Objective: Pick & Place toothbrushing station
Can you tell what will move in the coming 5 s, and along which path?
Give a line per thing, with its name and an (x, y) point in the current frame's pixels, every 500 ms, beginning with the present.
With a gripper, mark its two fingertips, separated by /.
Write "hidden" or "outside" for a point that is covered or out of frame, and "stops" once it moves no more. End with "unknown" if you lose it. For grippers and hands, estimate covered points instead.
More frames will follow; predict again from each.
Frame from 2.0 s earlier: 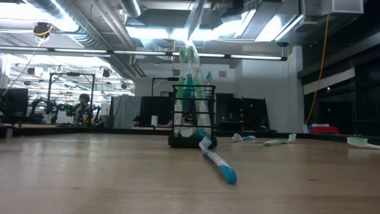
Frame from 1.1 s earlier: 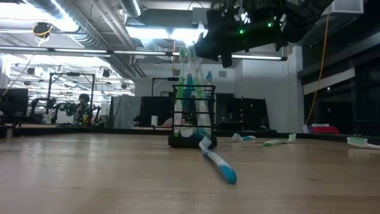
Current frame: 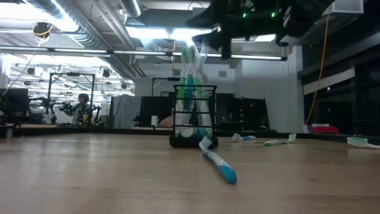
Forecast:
blue and white toothbrush: (243, 138) (243, 138) (243, 138) (243, 138) (243, 138) (243, 134) (242, 125) (242, 115) (279, 128) (317, 142) (332, 147)
robot's right gripper: (185, 24)/(190, 38) (237, 64)/(247, 71) (241, 97)/(247, 103) (246, 88)/(241, 87) (242, 123)/(235, 121) (240, 136)/(233, 134) (238, 134)/(238, 134) (232, 93)/(232, 93) (211, 35)/(211, 35) (250, 52)/(250, 52) (294, 73)/(289, 75)

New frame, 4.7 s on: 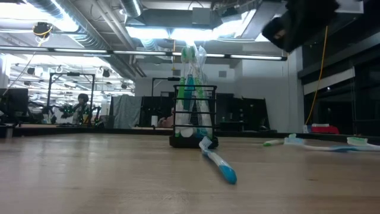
blue and white toothbrush: (332, 147) (332, 147) (332, 147) (333, 147) (335, 145) (249, 37) (203, 14) (177, 36) (186, 55) (187, 66) (188, 80)
robot's right gripper: (290, 50)/(288, 50) (295, 96)/(289, 98) (302, 120)/(295, 122) (296, 151)/(289, 148) (293, 146)/(292, 146) (216, 11)/(216, 12) outside outside (178, 17)/(179, 18) (182, 16)/(182, 17) (176, 37)/(176, 37)

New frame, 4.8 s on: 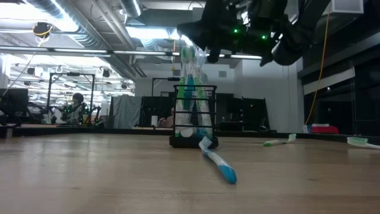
blue and white toothbrush: (188, 75) (189, 88) stops
robot's right gripper: (178, 26)/(179, 27) (177, 38)/(178, 41) (180, 24)/(183, 32) (242, 44)/(246, 49) (287, 100)/(292, 101) (290, 120)/(295, 121) (288, 137)/(293, 137) (289, 139)/(289, 139) (287, 122)/(293, 122) (277, 134)/(292, 135) (282, 140)/(283, 140)

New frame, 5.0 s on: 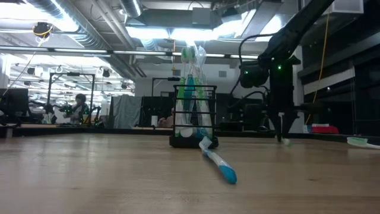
green and white toothbrush: (284, 140) (246, 95) (224, 50) (210, 58) (195, 66) (181, 74) (189, 61) (194, 89) stops
robot's right gripper: (282, 140)/(283, 140) (247, 87)/(248, 88) (227, 38)/(228, 39) (214, 14)/(215, 15) outside (175, 37)/(176, 37) (198, 0)/(210, 11) outside outside outside (358, 84)/(355, 82)

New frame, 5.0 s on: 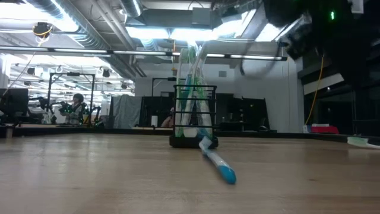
green and white toothbrush: (368, 144) (368, 144) (366, 144) (364, 144) (334, 143) (287, 141) (239, 138) (230, 138) stops
robot's right gripper: (358, 84)/(355, 82) (373, 115)/(370, 112) outside outside (264, 101)/(265, 101) (240, 68)/(240, 68) (250, 100)/(254, 102) (249, 117)/(252, 120) (243, 130)/(246, 132) (241, 142)/(244, 143) (244, 142)/(244, 143)

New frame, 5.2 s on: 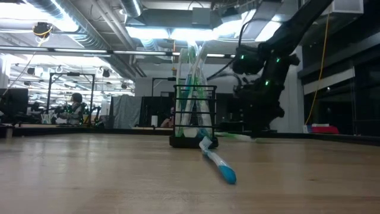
green and white toothbrush: (233, 136) (255, 139) (258, 139) (258, 138) (258, 137) (258, 138) (258, 138) (259, 138) (259, 138) (249, 115) (239, 34)
robot's right gripper: (252, 138)/(253, 138) (288, 112)/(288, 112) (276, 121)/(279, 123) (268, 144)/(272, 145) (258, 117)/(259, 117) (260, 122)/(260, 120) (258, 136)/(257, 134) (239, 137)/(239, 136) (235, 139)/(235, 139) (225, 112)/(225, 112) (220, 21)/(220, 21)

